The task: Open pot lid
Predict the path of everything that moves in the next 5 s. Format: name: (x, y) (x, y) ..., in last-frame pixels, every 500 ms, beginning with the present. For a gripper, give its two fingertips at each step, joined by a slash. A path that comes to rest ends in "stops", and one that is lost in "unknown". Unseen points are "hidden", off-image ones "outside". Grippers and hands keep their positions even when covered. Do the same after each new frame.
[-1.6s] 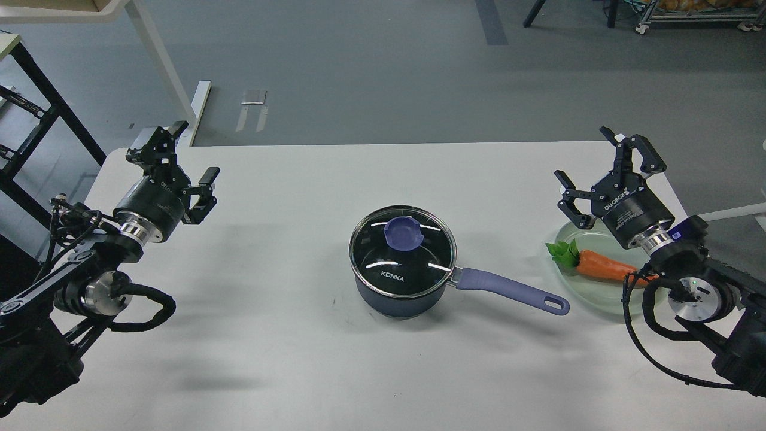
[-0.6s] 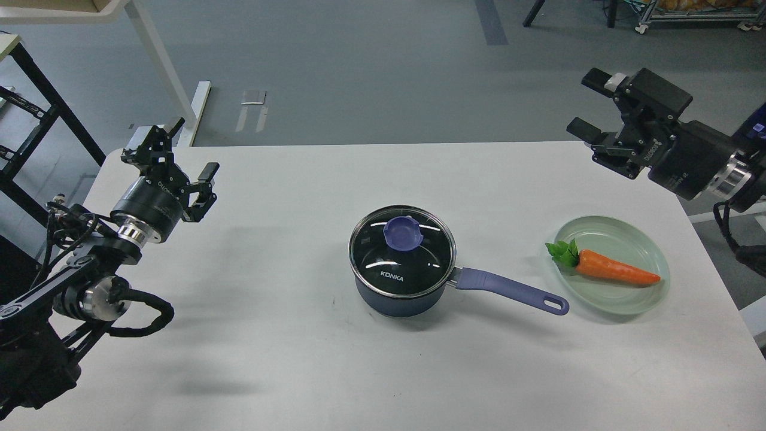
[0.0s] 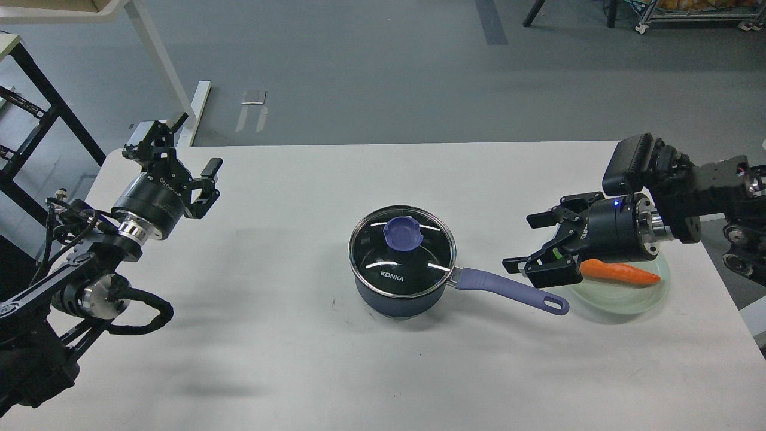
glass lid with blue knob: (402, 251) (402, 251) (402, 251) (402, 251) (403, 249) (404, 249) (406, 248) (406, 248) (407, 248) (408, 250) (327, 238)
robot's left gripper: (179, 115)/(213, 156) (181, 113)/(215, 155) (183, 112)/(218, 154) (183, 113)/(217, 155) (260, 117)/(263, 152) (401, 204)/(376, 165) (416, 238)/(399, 191) (417, 258)/(401, 211) (416, 255)/(399, 210) (425, 247)/(415, 222) (405, 219)/(394, 196)
robot's right gripper: (506, 269)/(528, 228) (509, 314)/(524, 269) (511, 312)/(522, 282) (512, 310)/(518, 293) stops

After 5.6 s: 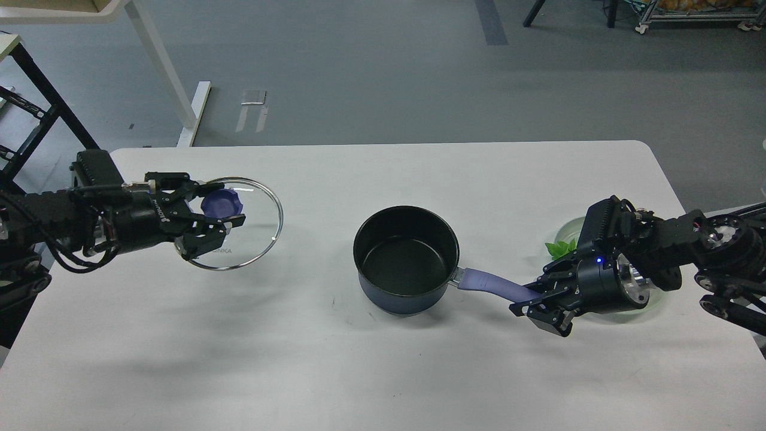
glass lid with blue knob: (230, 223) (186, 266) (173, 285) (170, 294) (165, 297) (162, 300) (162, 305) stops
robot's left gripper: (242, 214)/(227, 192) (193, 262)/(175, 243) (179, 285)/(157, 262) (180, 292)/(151, 261) (172, 295)/(141, 261) (173, 291)/(141, 260) (165, 291)/(159, 286) (172, 308)/(141, 277) (168, 292)/(134, 262) (139, 206)/(99, 199) (79, 83)/(86, 133)
robot's right gripper: (514, 311)/(520, 295) (515, 311)/(522, 296) (516, 313)/(522, 297) (516, 313)/(523, 297) (516, 313)/(522, 296) (515, 320)/(528, 288) (515, 320)/(528, 288) (515, 320)/(528, 288) (516, 322)/(530, 285) (517, 291)/(537, 252) (512, 117)/(527, 133)

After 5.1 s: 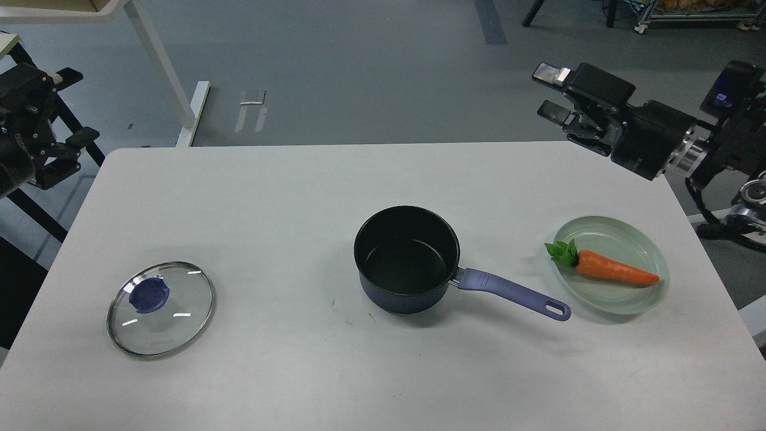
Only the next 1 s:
robot's left gripper: (70, 73)/(88, 126) (97, 110)/(127, 159) (138, 126)/(174, 169)
robot's right gripper: (535, 73)/(538, 107) (544, 71)/(522, 118) (540, 84)/(508, 130)

